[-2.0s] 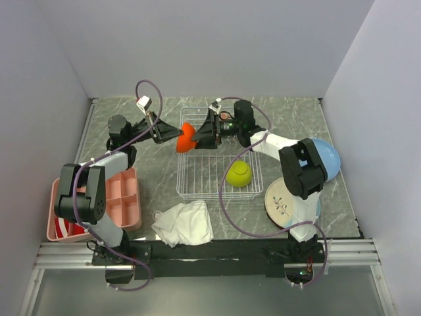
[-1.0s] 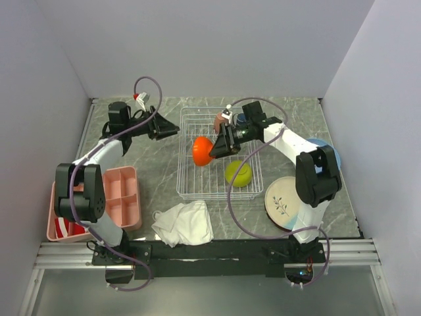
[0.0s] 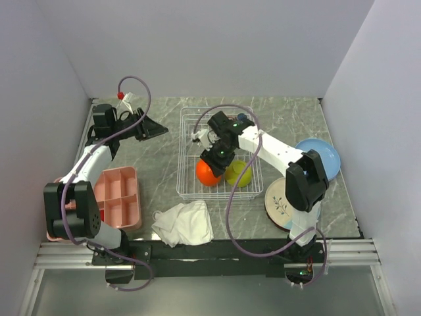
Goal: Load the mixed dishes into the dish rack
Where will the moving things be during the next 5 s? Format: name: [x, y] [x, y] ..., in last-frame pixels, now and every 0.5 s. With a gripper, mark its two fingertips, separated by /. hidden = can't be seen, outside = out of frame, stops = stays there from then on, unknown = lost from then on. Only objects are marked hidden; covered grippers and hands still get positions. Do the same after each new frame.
cream and blue plate with leaf pattern: [293, 203] [293, 203] [293, 203] [293, 203] [293, 203] [293, 203] [291, 203] [288, 198] [287, 190] [288, 190] [288, 193]
robot's left gripper: [164, 131]/[167, 129] [160, 131]/[165, 129] [165, 114]/[171, 117] [234, 132]/[238, 137] [230, 135]/[234, 138] [222, 127]/[226, 131] [222, 132]/[227, 136] [222, 136]/[227, 140] [235, 124]/[240, 129] [260, 138]/[262, 146] [278, 159]/[277, 167]
robot's right gripper: [216, 176]/[221, 168] [215, 178]/[222, 163] [266, 158]/[281, 149] [293, 185]/[309, 182] [302, 192]/[317, 189] [300, 194]/[314, 192] [306, 196]/[319, 193] [311, 193]/[311, 193] [310, 178]/[310, 178] stops

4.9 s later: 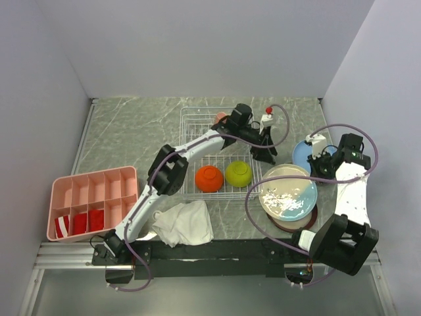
cream and blue plate with leaf pattern: [288, 193] [290, 195] [292, 195] [292, 195] [293, 196] [293, 200] [294, 188] [296, 172] [290, 149] [273, 124] [244, 109]
robot's left gripper: [276, 155]/[275, 164] [284, 165]/[282, 171] [285, 163]/[284, 173] [289, 164]/[288, 171] [290, 172]/[290, 172] [290, 175]/[290, 175] [292, 173]/[292, 173] [291, 143]/[293, 150] [243, 84]/[257, 91] [182, 102]/[200, 106] [153, 115]/[172, 116]
robot's right gripper: [311, 177]/[311, 177] [311, 177]/[311, 177] [311, 175]/[311, 175] [311, 174]/[311, 174] [309, 174]/[310, 174] [302, 180]/[312, 173] [303, 185]/[306, 183] [318, 161]/[320, 160] [299, 140]/[301, 139] [275, 106]/[277, 106] [254, 100]/[257, 99]

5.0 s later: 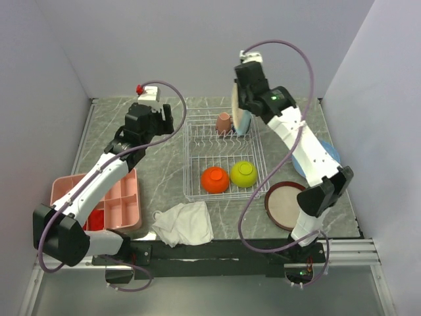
cream and blue plate with leaf pattern: [241, 109] [215, 115] [205, 121] [204, 127] [203, 133] stops
cream plate with dark red rim: [291, 206] [291, 206] [291, 206] [291, 206] [291, 206] [291, 206] [291, 206] [291, 206] [290, 207] [285, 213] [298, 194]
robot's left gripper: [153, 117]/[172, 118] [152, 123]/[170, 124] [150, 126]/[169, 127] [150, 126]/[169, 127] [152, 127]/[171, 128] [159, 123]/[178, 125] [215, 139]/[223, 153] [224, 139]/[231, 153] [235, 127]/[243, 139] [236, 125]/[244, 138] [241, 129]/[244, 146]
robot's right gripper: [246, 98]/[249, 98] [216, 106]/[218, 106] [207, 112]/[210, 112] [203, 122]/[206, 122] [197, 122]/[217, 120] [236, 113]/[261, 111] [289, 174]/[309, 166] [307, 199]/[324, 194] [308, 207]/[320, 203] [308, 209]/[308, 209] [322, 176]/[322, 176]

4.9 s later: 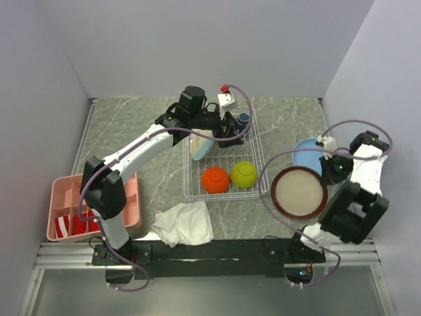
cream plate with dark red rim: [299, 192] [293, 199] [293, 196] [293, 195] [296, 193] [297, 191] [297, 187] [303, 139] [260, 118] [234, 113] [221, 119]
robot's left gripper: [239, 126]/[243, 142] [264, 148]/[260, 161] [279, 170]/[274, 182] [286, 178]/[286, 178] [289, 174]/[289, 175] [290, 172]/[290, 173] [290, 165]/[290, 169] [265, 88]/[278, 100] [160, 66]/[185, 66] [132, 100]/[155, 97] [127, 105]/[150, 102]
robot's right gripper: [321, 183]/[321, 183] [312, 185]/[312, 185] [311, 182]/[311, 182] [310, 179]/[310, 179] [302, 184]/[312, 175] [307, 180]/[312, 176] [309, 178]/[313, 175] [318, 132]/[323, 130] [270, 113]/[274, 113] [239, 104]/[244, 104] [228, 113]/[232, 113]

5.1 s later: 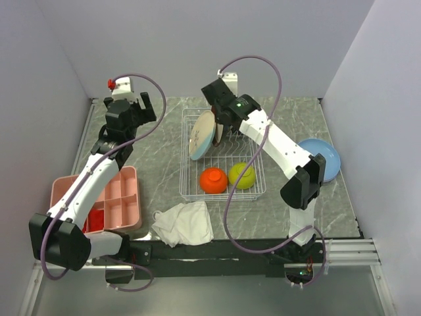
cream plate with dark red rim: [219, 122] [215, 125] [210, 129] [205, 133] stops
blue plate: [316, 160] [316, 160] [316, 160] [316, 160] [316, 160] [316, 160] [316, 160] [316, 160] [312, 159] [293, 153] [290, 152]
robot's left gripper: [127, 107]/[150, 104] [130, 112]/[152, 109] [130, 114]/[152, 111] [131, 114]/[152, 111] [134, 116]/[155, 112] [141, 115]/[162, 113] [165, 108]/[183, 112] [174, 116]/[191, 122] [169, 118]/[187, 125] [168, 118]/[186, 125] [174, 118]/[191, 125]
robot's right gripper: [225, 116]/[229, 116] [220, 119]/[224, 119] [214, 124]/[218, 123] [211, 130]/[215, 130] [214, 123]/[220, 123] [235, 104]/[247, 106] [295, 135]/[317, 137] [305, 144]/[305, 144] [295, 156]/[295, 156] [271, 147]/[278, 146] [307, 138]/[326, 140]

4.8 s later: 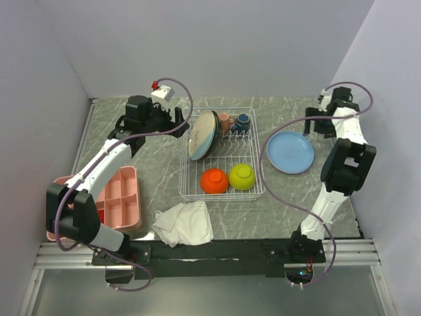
blue plate: [290, 152] [290, 152] [291, 149] [294, 139] [288, 118] [262, 113] [242, 116] [237, 121] [233, 124] stops
robot's left gripper: [172, 118]/[189, 125] [175, 119]/[191, 126] [177, 122]/[193, 128] [178, 117]/[194, 124] [173, 109]/[191, 114] [167, 115]/[185, 119] [153, 118]/[173, 121] [144, 126]/[164, 128] [141, 129]/[160, 130] [174, 119]/[187, 126] [175, 112]/[188, 121]
robot's right gripper: [303, 135]/[322, 137] [305, 145]/[322, 146] [312, 147]/[312, 147] [316, 140]/[316, 140] [318, 116]/[318, 116] [294, 103]/[294, 103] [269, 114]/[269, 114] [255, 120]/[255, 120] [253, 122]/[253, 122] [259, 117]/[259, 117] [249, 118]/[249, 118]

